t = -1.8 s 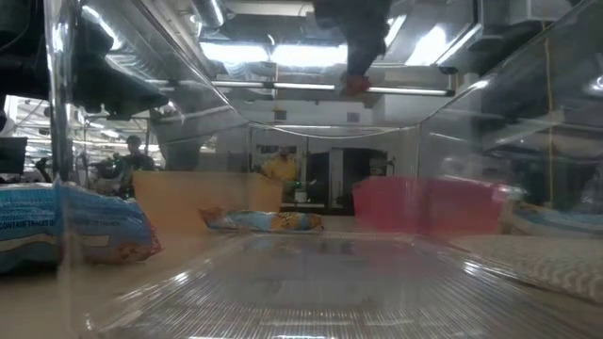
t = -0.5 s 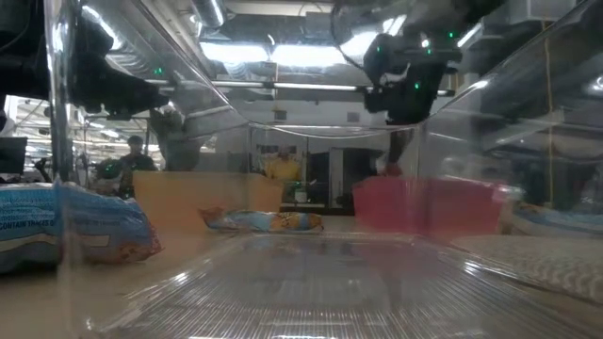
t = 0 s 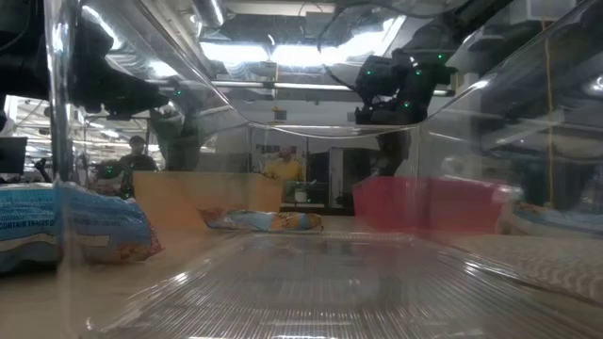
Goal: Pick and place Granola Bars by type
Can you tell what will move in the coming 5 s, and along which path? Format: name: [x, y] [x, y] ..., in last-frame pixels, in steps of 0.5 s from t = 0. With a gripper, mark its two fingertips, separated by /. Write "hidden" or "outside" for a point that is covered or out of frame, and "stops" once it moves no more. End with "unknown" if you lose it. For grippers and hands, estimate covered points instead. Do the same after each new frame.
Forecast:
blue Quaker Chewy granola bar: [562, 218] [562, 218] [562, 218] [562, 218] [562, 218] [562, 218] [562, 218] [562, 218] [562, 218] [560, 216] [543, 198]
robot's right gripper: [379, 189]/[379, 189] [382, 191]/[383, 192] [398, 193]/[400, 195] [410, 182]/[412, 183] [436, 139]/[437, 141] [514, 178]/[513, 179] [542, 189]/[541, 196] [557, 214]/[554, 217] [583, 248]/[582, 249] [571, 245]/[571, 247] [545, 194]/[545, 197]

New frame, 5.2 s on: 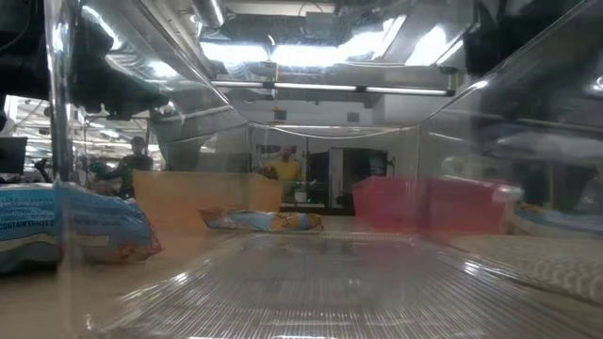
blue Quaker Chewy granola bar: [532, 186] [451, 196] [416, 222] [416, 222] [419, 219] [427, 210] [436, 172] [435, 102] [400, 24] [356, 8] [320, 74]
robot's right gripper: [525, 152]/[525, 157] [492, 86]/[490, 95] [466, 157]/[458, 164] [448, 233]/[438, 230] [445, 248]/[439, 244] [445, 242]/[444, 241] [470, 197]/[469, 197] [478, 124]/[477, 125] [442, 49]/[440, 52] [378, 13]/[376, 18] [362, 104]/[359, 106]

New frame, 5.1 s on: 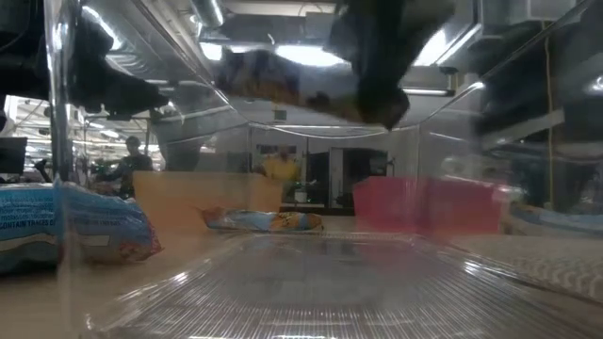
blue Quaker Chewy granola bar: [313, 88] [331, 153] [314, 176] [301, 181] [310, 211] [316, 231] stops
robot's right gripper: [367, 127]/[364, 128] [391, 180]/[386, 181] [379, 216]/[374, 216] [368, 225]/[363, 224] [379, 225]/[357, 223] [382, 168]/[354, 173] [420, 115]/[395, 116] [401, 3]/[384, 12] outside [500, 78]/[495, 82] [528, 180]/[522, 178]

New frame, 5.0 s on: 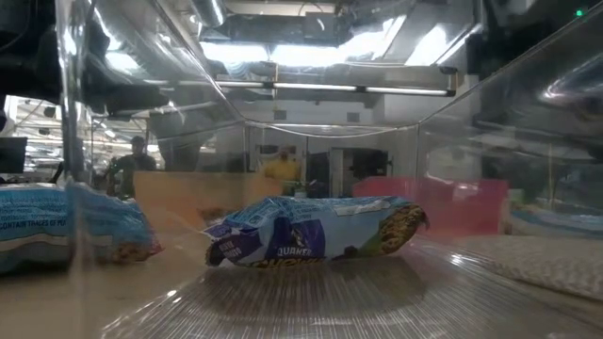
light blue and tan granola bar: [560, 223] [560, 223] [560, 223] [560, 223] [560, 222] [551, 192] [527, 135] [453, 66] [375, 87] [319, 100] [271, 125]
robot's right gripper: [527, 176]/[521, 173] [525, 207]/[521, 205] [523, 216]/[518, 216] [514, 255]/[513, 245] [510, 248]/[510, 247] [496, 216]/[496, 216] [458, 114]/[458, 114] [397, 70]/[397, 71] [328, 74]/[328, 74] [278, 75]/[278, 75] [227, 86]/[227, 86]

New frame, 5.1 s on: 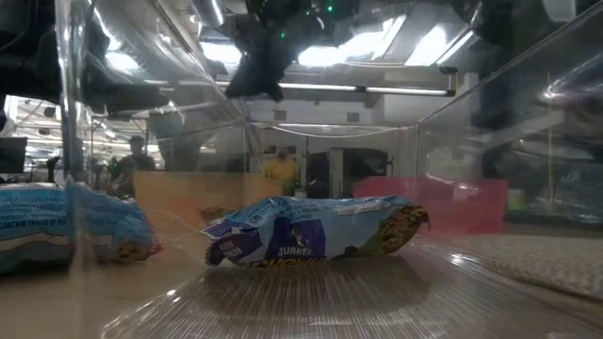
light blue and tan granola bar: [258, 132] [254, 154] [253, 165] hidden hidden hidden hidden hidden hidden hidden hidden
robot's right gripper: [228, 101]/[228, 101] [222, 123]/[222, 123] [222, 143]/[223, 143] [228, 155]/[231, 158] [239, 115]/[247, 126] [299, 40]/[304, 54] outside outside [450, 55]/[437, 70] [498, 28]/[472, 43] [491, 60]/[474, 68]

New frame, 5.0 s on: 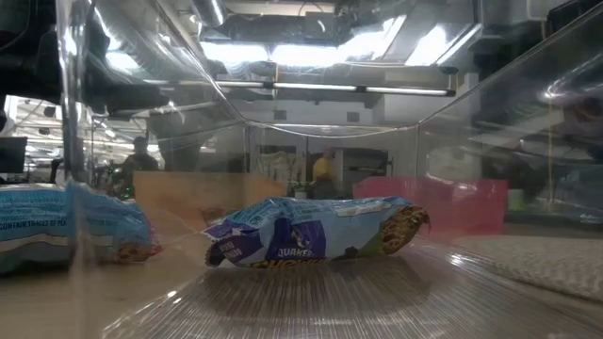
robot's left gripper: [169, 101]/[159, 93] [169, 101]/[159, 93] [169, 101]/[159, 93] [169, 101]/[159, 92] [169, 101]/[159, 92] [169, 98]/[160, 90] [170, 90]/[162, 76] [171, 68]/[161, 51] [191, 33]/[179, 10] [242, 62]/[231, 40] [218, 151]/[203, 139]
robot's right gripper: [491, 60]/[474, 68] [483, 86]/[471, 91] [493, 82]/[479, 87] stops

